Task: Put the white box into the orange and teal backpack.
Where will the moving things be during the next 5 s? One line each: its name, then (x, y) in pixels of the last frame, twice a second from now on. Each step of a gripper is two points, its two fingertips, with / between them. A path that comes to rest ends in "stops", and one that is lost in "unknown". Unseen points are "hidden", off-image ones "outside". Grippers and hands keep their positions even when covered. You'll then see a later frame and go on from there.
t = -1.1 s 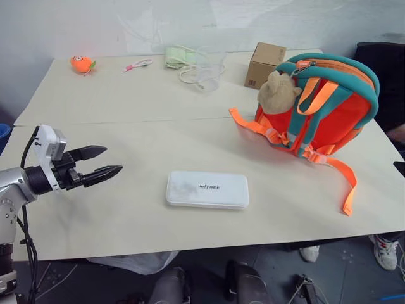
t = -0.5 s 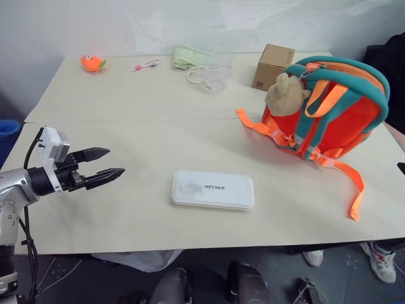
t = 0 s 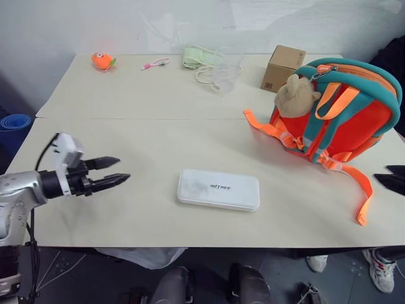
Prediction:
white box: (218, 189) (223, 190) (227, 192) (227, 194) (230, 194) (230, 195) (225, 192) (219, 179) (200, 150) (182, 122) (188, 101)
orange and teal backpack: (336, 111) (339, 112) (335, 111) (337, 113) (342, 115) (342, 115) (340, 115) (339, 113) (335, 110) (331, 108) (317, 127)
beige plush zipper charm: (296, 97) (299, 98) (295, 97) (296, 98) (302, 99) (303, 99) (302, 99) (299, 97) (295, 92) (289, 89) (273, 111)
left gripper: (131, 175)/(120, 160) (166, 187)/(166, 183) (179, 194)/(176, 189) (181, 196)/(175, 192) (204, 189)/(199, 193) (205, 188)/(200, 193) (201, 187)/(196, 191) (194, 174)/(189, 178) (171, 149)/(167, 152) (152, 124)/(147, 127) (156, 105)/(152, 108)
right gripper: (373, 175)/(385, 167) (288, 186)/(289, 183) (266, 190)/(267, 187) (266, 189)/(267, 187) (264, 188)/(265, 185) (262, 189)/(263, 187) (263, 190)/(265, 188) (268, 179)/(270, 176) (278, 150)/(285, 148) (285, 130)/(295, 128) (279, 160)/(290, 156)

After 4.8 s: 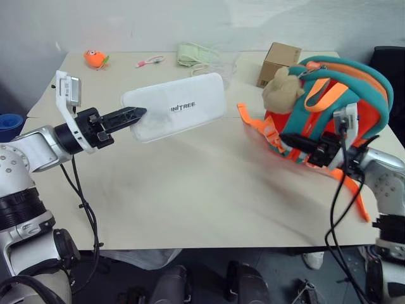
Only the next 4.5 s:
white box: (175, 107) (209, 91) (235, 101) (242, 132) hidden hidden hidden hidden hidden hidden
orange and teal backpack: (327, 110) (302, 154) (313, 159) (313, 154) (302, 150) (307, 152) (304, 149) (301, 150) (305, 149) (309, 148)
beige plush zipper charm: (282, 92) (259, 139) (273, 148) (280, 151) (261, 141) (263, 139) (255, 134) (223, 126) (221, 151) (220, 176)
left gripper: (147, 110)/(142, 113) (171, 97)/(165, 99) (191, 108)/(182, 96) (213, 132)/(211, 115) (261, 136)/(261, 119) (237, 128)/(236, 96) (255, 144)/(255, 119) (216, 128)/(214, 115) (202, 155)/(200, 140) (189, 182)/(186, 164)
right gripper: (279, 137)/(292, 134) (279, 194)/(288, 189) (296, 201)/(304, 196) (302, 194)/(310, 189) (278, 192)/(286, 187) (277, 191)/(285, 186) (272, 184)/(280, 181) (284, 187)/(292, 182) (313, 184)/(325, 175) (342, 181)/(358, 168)

